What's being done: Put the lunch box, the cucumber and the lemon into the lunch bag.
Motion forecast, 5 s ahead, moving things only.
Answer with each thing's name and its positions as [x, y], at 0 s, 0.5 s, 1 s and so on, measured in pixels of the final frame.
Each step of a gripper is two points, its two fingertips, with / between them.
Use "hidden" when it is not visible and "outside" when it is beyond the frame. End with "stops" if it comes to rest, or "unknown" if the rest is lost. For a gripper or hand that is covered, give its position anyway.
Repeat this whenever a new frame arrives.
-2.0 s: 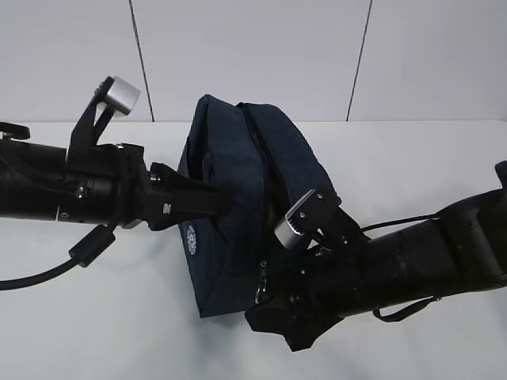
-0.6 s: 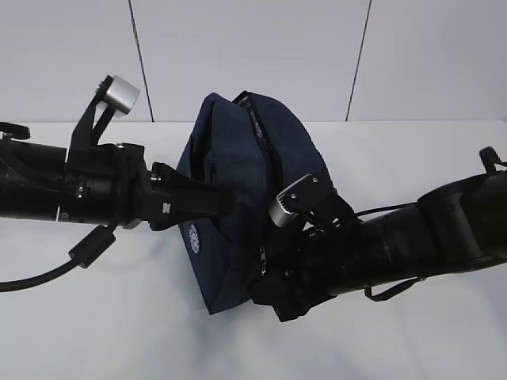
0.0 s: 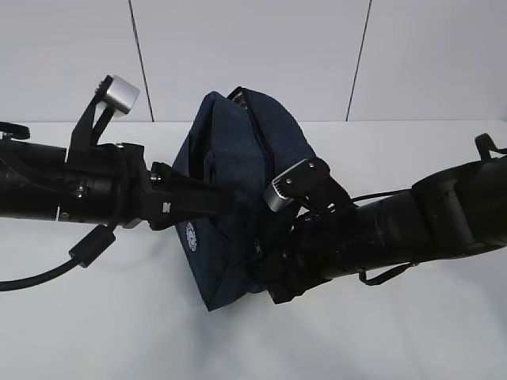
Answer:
robot's right gripper: [247, 279]/[259, 265] [254, 276]/[265, 264] [251, 277]/[262, 265] [250, 277]/[261, 265] [244, 261]/[255, 250] [244, 264]/[255, 252] [236, 277]/[246, 264] [234, 287]/[243, 274] [236, 283]/[242, 275] [241, 277]/[241, 276] [245, 273]/[245, 272]

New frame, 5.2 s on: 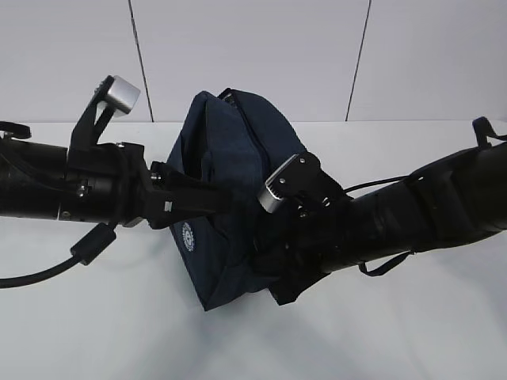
navy lunch bag: [238, 197] [238, 198] [237, 200] [237, 201] [236, 204] [234, 206] stops
robot's right gripper: [249, 272]/[249, 272] [261, 281]/[261, 280] [270, 281]/[270, 281] [281, 282]/[281, 282] [290, 279]/[290, 279] [292, 274]/[292, 273] [290, 262]/[290, 262] [284, 238]/[285, 237] [267, 206]/[268, 206] [256, 192]/[256, 192] [250, 165]/[250, 165]

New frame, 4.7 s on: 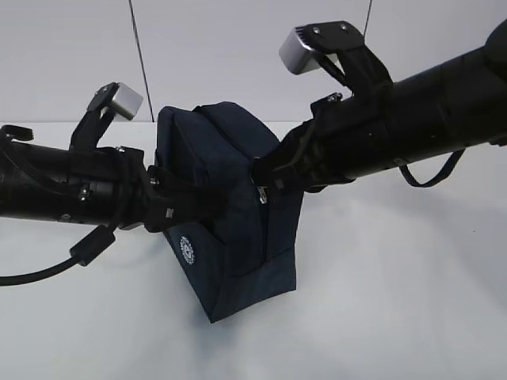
navy lunch bag: [231, 207] [234, 207] [233, 210] [231, 213] [227, 218] [226, 221] [230, 224] [239, 240] [242, 251] [237, 244] [224, 207]
robot's left gripper: [235, 204]/[235, 204] [239, 204]/[239, 204] [239, 204]/[239, 204] [239, 211]/[239, 211] [234, 231]/[234, 231] [231, 246]/[231, 246] [232, 256]/[232, 256] [227, 281]/[227, 281] [215, 303]/[215, 303] [195, 267]/[195, 267] [161, 179]/[162, 179]
robot's right gripper: [250, 179]/[251, 179] [249, 149]/[250, 149] [229, 121]/[230, 121] [206, 98]/[206, 98] [187, 94]/[187, 94] [178, 101]/[179, 101] [186, 94]/[186, 93] [193, 113]/[193, 113] [216, 121]/[217, 121] [249, 133]/[249, 133] [263, 139]/[263, 139]

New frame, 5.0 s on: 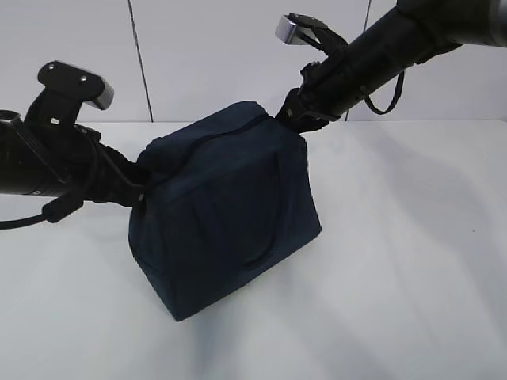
navy lunch bag: [224, 207] [190, 191] [190, 184] [189, 180] stops
robot's left gripper: [161, 179]/[162, 179] [141, 134]/[141, 134] [139, 117]/[140, 117] [123, 86]/[155, 113] [183, 108]/[195, 152] [189, 147]/[195, 177] [189, 157]/[189, 157] stops
robot's right gripper: [263, 139]/[263, 139] [253, 150]/[253, 150] [248, 147]/[248, 146] [253, 150]/[253, 150] [262, 154]/[262, 154] [272, 145]/[273, 145] [270, 136]/[270, 136] [287, 118]/[288, 118] [303, 130]/[303, 130] [303, 132]/[303, 132] [291, 122]/[292, 122]

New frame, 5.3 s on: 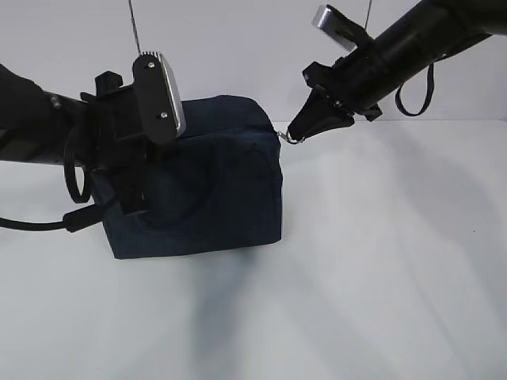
robot's right gripper: [290, 135]/[290, 136] [282, 132]/[283, 132] [285, 128]/[285, 128] [291, 123]/[291, 123] [295, 168]/[296, 168] [293, 167]/[294, 168] [313, 154]/[325, 149] [321, 200]/[326, 190] [320, 195]/[323, 183] [324, 185]/[328, 174] [325, 174]/[329, 162]

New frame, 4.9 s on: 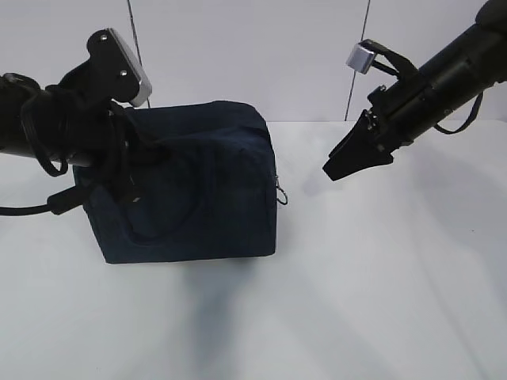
robot's left gripper: [182, 154]/[183, 154] [166, 126]/[189, 150] [64, 105]/[93, 112] outside outside outside outside stops
robot's right gripper: [325, 175]/[329, 163] [322, 169]/[327, 158] [351, 132]/[359, 120] [426, 70]/[447, 60] outside outside outside outside stops

